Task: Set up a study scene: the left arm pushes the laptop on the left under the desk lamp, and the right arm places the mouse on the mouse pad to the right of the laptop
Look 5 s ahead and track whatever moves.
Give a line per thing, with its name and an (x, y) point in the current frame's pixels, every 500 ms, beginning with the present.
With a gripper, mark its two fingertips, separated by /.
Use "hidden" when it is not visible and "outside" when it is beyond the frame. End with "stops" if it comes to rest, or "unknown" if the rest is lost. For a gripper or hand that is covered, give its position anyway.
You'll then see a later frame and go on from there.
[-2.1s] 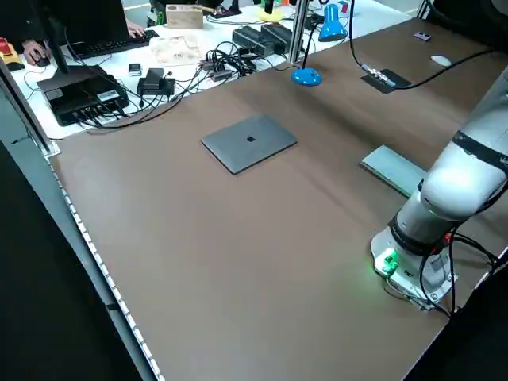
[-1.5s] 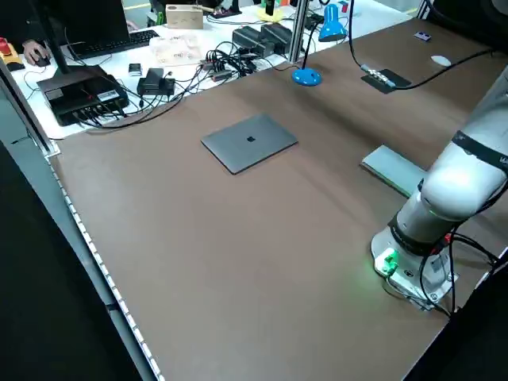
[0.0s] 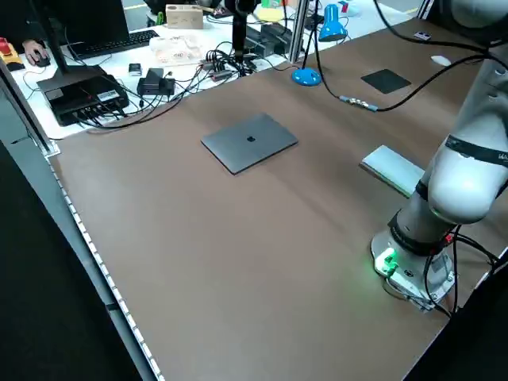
gray closed laptop: (250, 142) (250, 142) (250, 142) (250, 142) (250, 142) (252, 141) (257, 139) (268, 134) (278, 129) (289, 124) (300, 120)
left gripper: (237, 61)/(240, 63) (228, 94)/(231, 96) (218, 127)/(221, 129) (212, 151)/(216, 153) (214, 155)/(218, 157) (217, 158)/(220, 160) (224, 157)/(227, 160) (237, 152)/(241, 154) (250, 147)/(254, 149) (263, 141)/(267, 144) (275, 136)/(279, 138)
right gripper: outside outside outside (435, 55)/(450, 50) (434, 61)/(448, 56) (435, 62)/(447, 57) (432, 61)/(443, 56) (424, 57)/(435, 52) (416, 54)/(426, 49) (405, 55)/(415, 51) (392, 60)/(402, 56)

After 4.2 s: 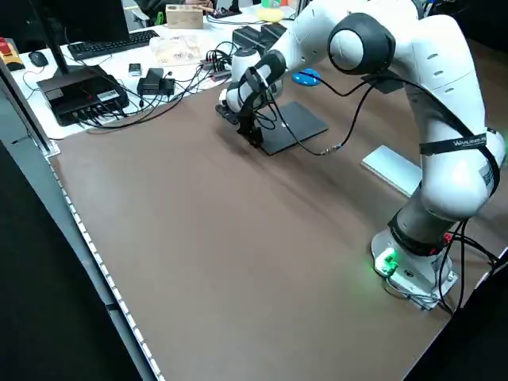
gray closed laptop: (283, 127) (294, 122) (304, 118) (314, 114) (322, 112) (330, 110) (335, 108) (341, 106) (344, 104) stops
left gripper: (255, 144)/(259, 147) (268, 139)/(272, 142) (281, 134)/(285, 136) (291, 130)/(295, 132) (299, 126)/(303, 129) (305, 123)/(309, 125) (312, 121)/(316, 124) (319, 120)/(323, 122) (324, 119)/(328, 121) (312, 108)/(316, 110) (295, 94)/(299, 95)
right gripper: (413, 52)/(423, 48) (400, 57)/(410, 53) (386, 62)/(397, 58) (379, 69)/(390, 65) (378, 76)/(388, 71) (377, 78)/(388, 74) (376, 77)/(390, 73) (376, 77)/(391, 72) (377, 71)/(392, 65) outside outside

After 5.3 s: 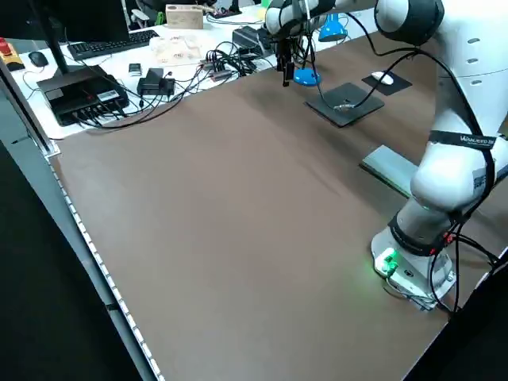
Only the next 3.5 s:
left gripper: (284, 85)/(287, 86) (269, 69)/(272, 70) (253, 53)/(257, 55) outside outside outside outside (263, 7)/(266, 8)

